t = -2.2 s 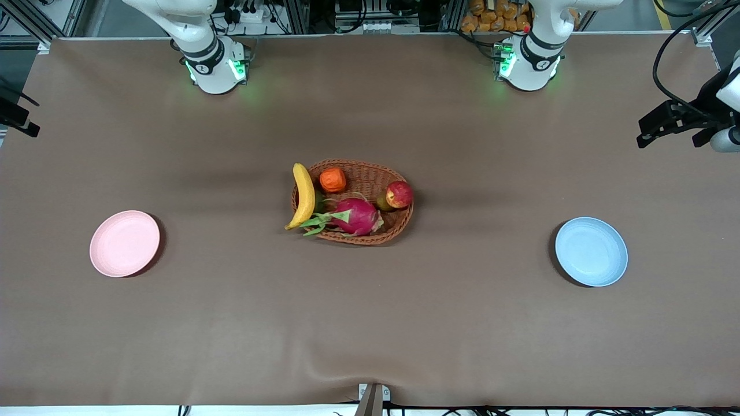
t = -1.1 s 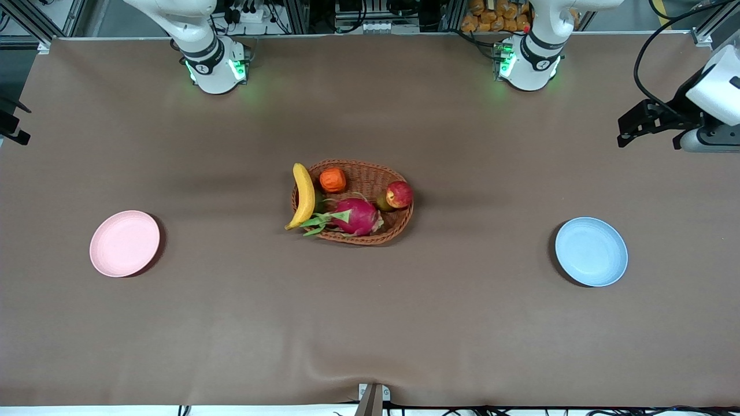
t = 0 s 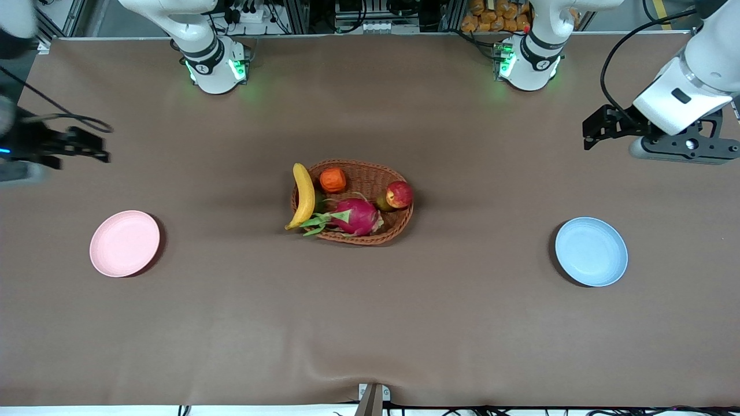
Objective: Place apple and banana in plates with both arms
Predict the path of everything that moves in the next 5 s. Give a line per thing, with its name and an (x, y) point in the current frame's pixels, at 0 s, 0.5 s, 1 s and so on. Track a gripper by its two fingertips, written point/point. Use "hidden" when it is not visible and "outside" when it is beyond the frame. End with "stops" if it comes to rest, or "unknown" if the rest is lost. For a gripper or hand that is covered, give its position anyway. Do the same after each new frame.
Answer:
yellow banana: (303, 196) (303, 196) (303, 196) (303, 196) (303, 196) (304, 197) (306, 198) (301, 200) (267, 204) (188, 198) (130, 207)
red apple: (399, 194) (399, 194) (399, 194) (399, 194) (399, 194) (399, 194) (397, 196) (397, 198) (397, 198) (412, 201) (463, 210)
robot's left gripper: (587, 147)/(636, 151) (567, 151)/(614, 157) (510, 171)/(553, 178) (425, 195)/(461, 198) (401, 204)/(434, 203) (393, 205)/(423, 203) (390, 201)/(420, 198) (386, 197)/(415, 192) (388, 197)/(409, 193) (389, 200)/(411, 196) (458, 212)/(480, 209)
robot's right gripper: (64, 165)/(108, 158) (120, 170)/(159, 159) (175, 181)/(207, 167) (235, 204)/(265, 188) (276, 216)/(307, 201) (287, 199)/(315, 187) (297, 196)/(323, 187) (302, 197)/(315, 194) (276, 203)/(290, 200) (186, 191)/(201, 189) (134, 206)/(148, 204)

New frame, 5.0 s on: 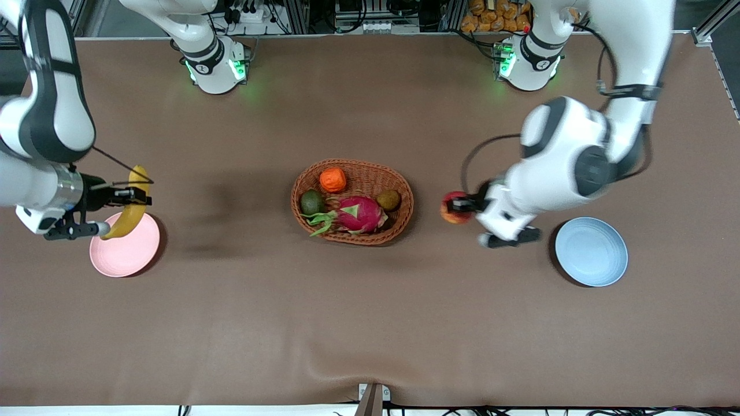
yellow banana: (131, 205) (126, 229) (118, 242) (118, 245) (128, 247) stops
red apple: (456, 208) (542, 228) (572, 231) (582, 237) (584, 242) (583, 237) (583, 232) stops
robot's left gripper: (449, 210)/(472, 207) (537, 229)/(557, 228) (570, 230)/(587, 230) (579, 237)/(593, 239) (582, 244)/(596, 247) (601, 245)/(626, 251) (598, 221)/(631, 225) (600, 193)/(645, 198) (605, 183)/(655, 188) (612, 160)/(664, 164) (613, 131)/(664, 134)
robot's right gripper: (136, 203)/(149, 202) (130, 227)/(143, 224) (120, 241)/(132, 237) (117, 241)/(130, 237) (108, 244)/(135, 236) (101, 241)/(130, 231) (124, 227)/(155, 219) (129, 218)/(162, 211) (113, 217)/(148, 211) (57, 194)/(99, 193) (44, 178)/(90, 178)

